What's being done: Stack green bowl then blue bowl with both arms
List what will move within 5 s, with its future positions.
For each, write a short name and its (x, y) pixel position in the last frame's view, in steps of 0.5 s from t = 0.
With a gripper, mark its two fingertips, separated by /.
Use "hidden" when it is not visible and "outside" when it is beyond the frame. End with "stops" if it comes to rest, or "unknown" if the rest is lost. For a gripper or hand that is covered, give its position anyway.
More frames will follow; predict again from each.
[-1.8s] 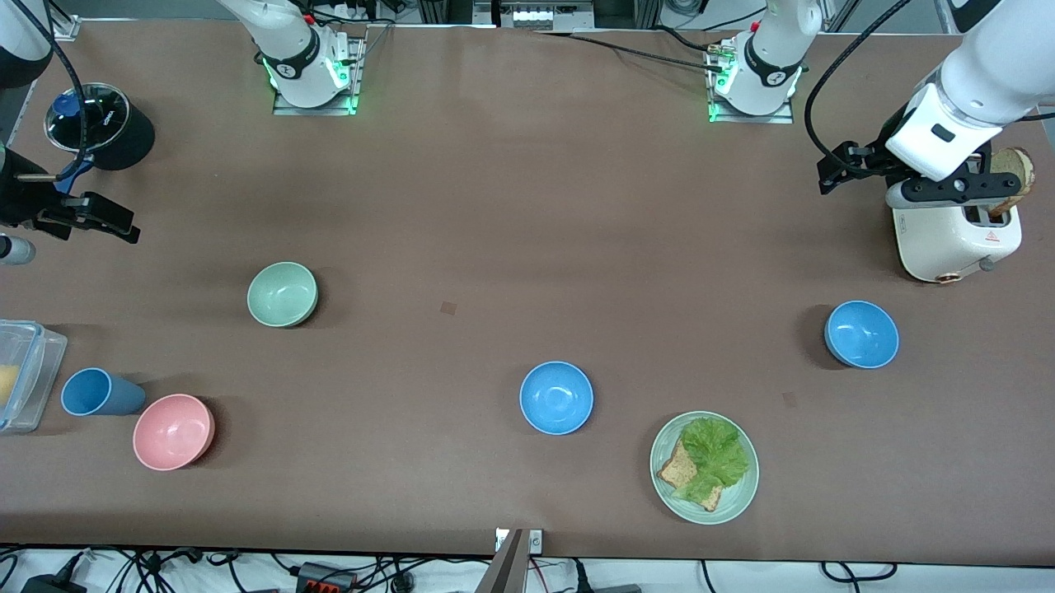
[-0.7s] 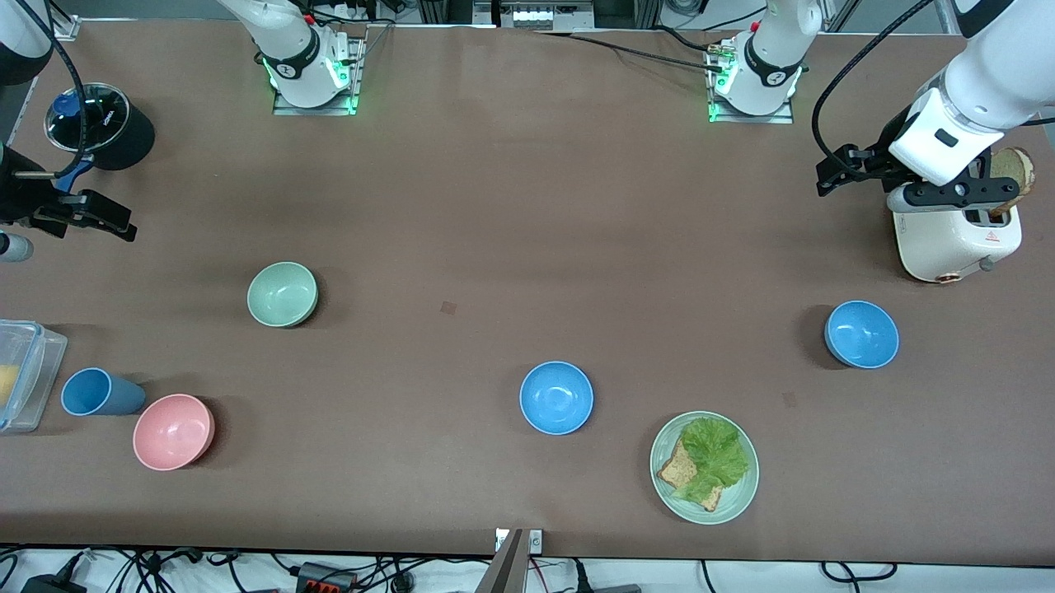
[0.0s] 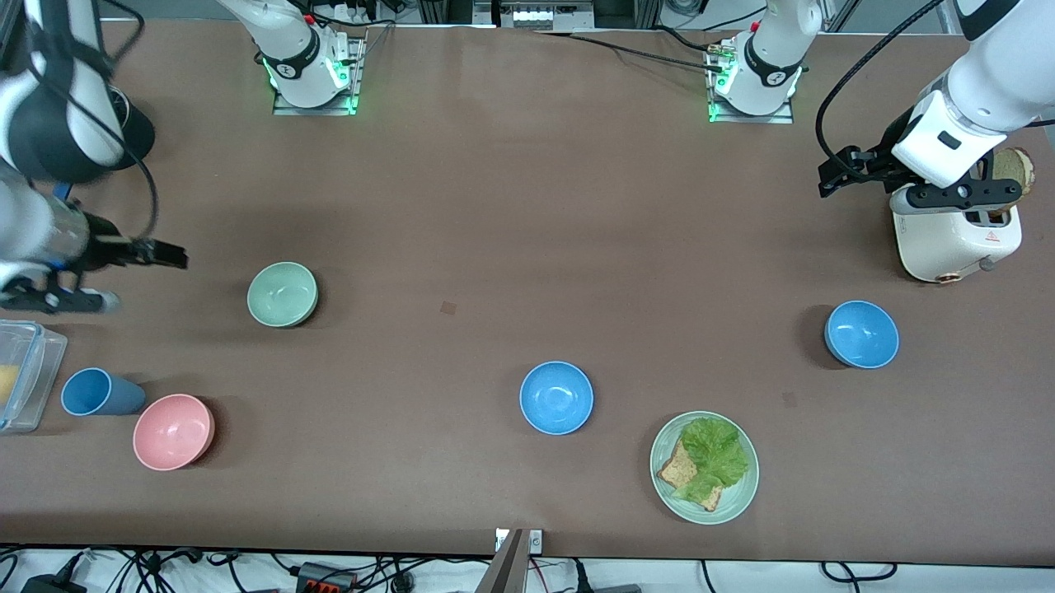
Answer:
green bowl: (282, 295) (282, 295) (282, 295) (285, 295) (373, 279) (464, 262) (526, 253) (545, 253) stops
robot's left gripper: (822, 192)/(882, 189) (823, 194)/(882, 190) (824, 194)/(883, 190) (825, 194)/(884, 190) (826, 194)/(886, 191) (834, 208)/(891, 206) (852, 241)/(904, 241) (876, 292)/(926, 293) (883, 326)/(928, 327) (881, 340)/(926, 342) (869, 332)/(905, 334)
robot's right gripper: (129, 262)/(184, 264) (195, 286)/(241, 288) (228, 291)/(268, 291) (251, 291)/(263, 291) (298, 298)/(300, 298) (420, 270)/(422, 269) (497, 255)/(499, 254) (510, 253)/(516, 253) (486, 249)/(527, 254) (377, 276)/(430, 290) (264, 296)/(315, 319)

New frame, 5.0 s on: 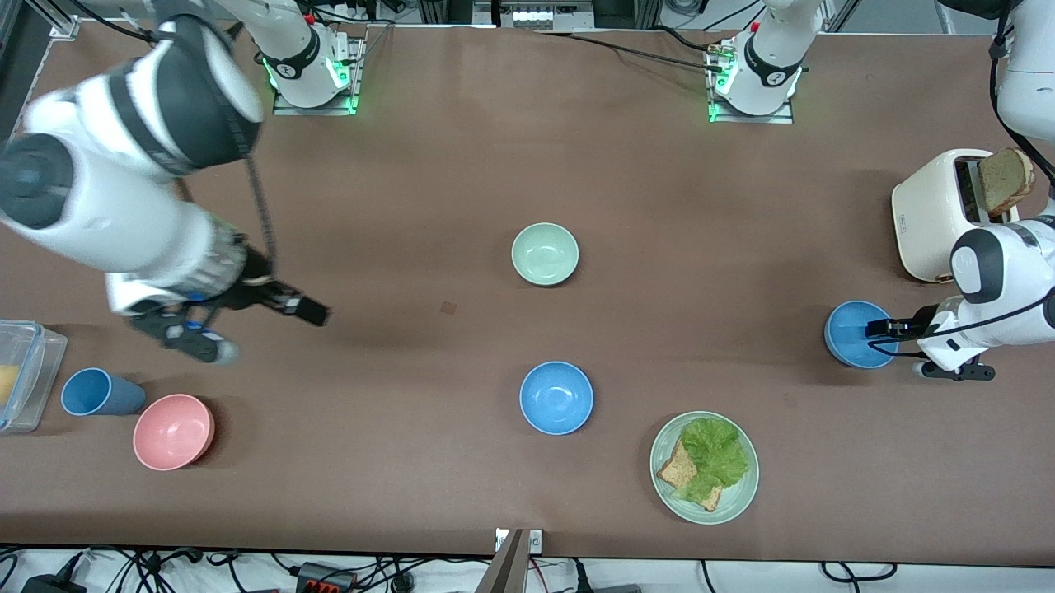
blue bowl: (860, 334) (860, 334) (844, 326) (788, 286) (670, 256) (617, 249) (566, 243) (552, 246) (546, 251) stops
robot's left gripper: (869, 333)/(906, 334) (869, 330)/(893, 331) (868, 328)/(872, 328) (810, 291)/(813, 291) (702, 255)/(706, 255) (599, 233)/(603, 232) (588, 243)/(592, 242) (580, 243)/(584, 243) (573, 247)/(583, 246) (578, 254)/(595, 252) (605, 270)/(629, 267)
robot's right gripper: (272, 295)/(322, 318) (110, 301)/(172, 307) (33, 274)/(101, 277) (43, 252)/(110, 256) (62, 233)/(126, 237) stops

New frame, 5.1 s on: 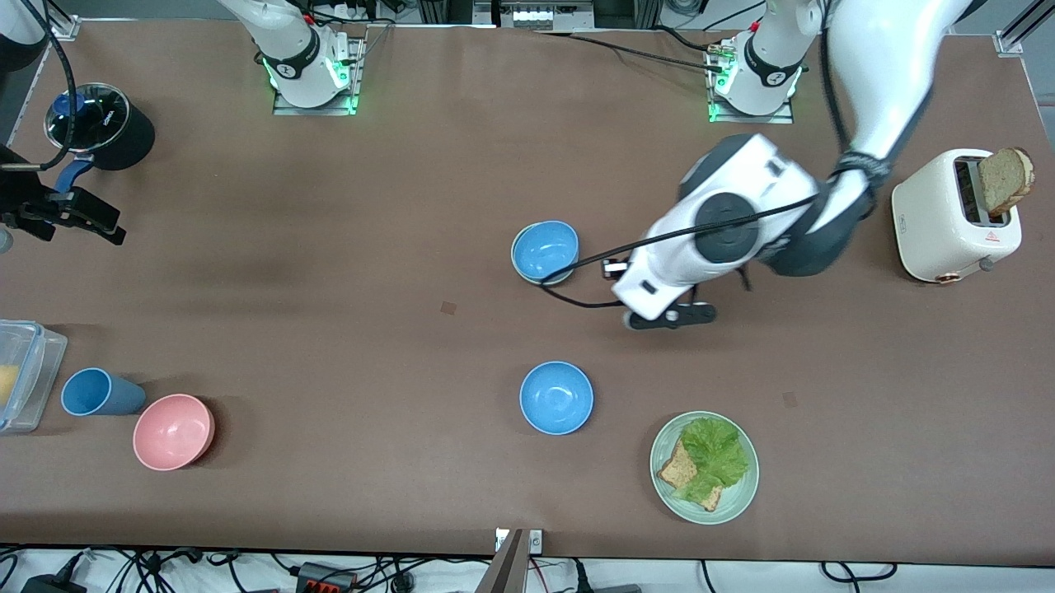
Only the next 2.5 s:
robot's left gripper: (618, 274)/(645, 271) (664, 280)/(716, 281) (725, 252)/(784, 248) (829, 222)/(893, 213) (844, 205)/(910, 204) (841, 197)/(907, 199)

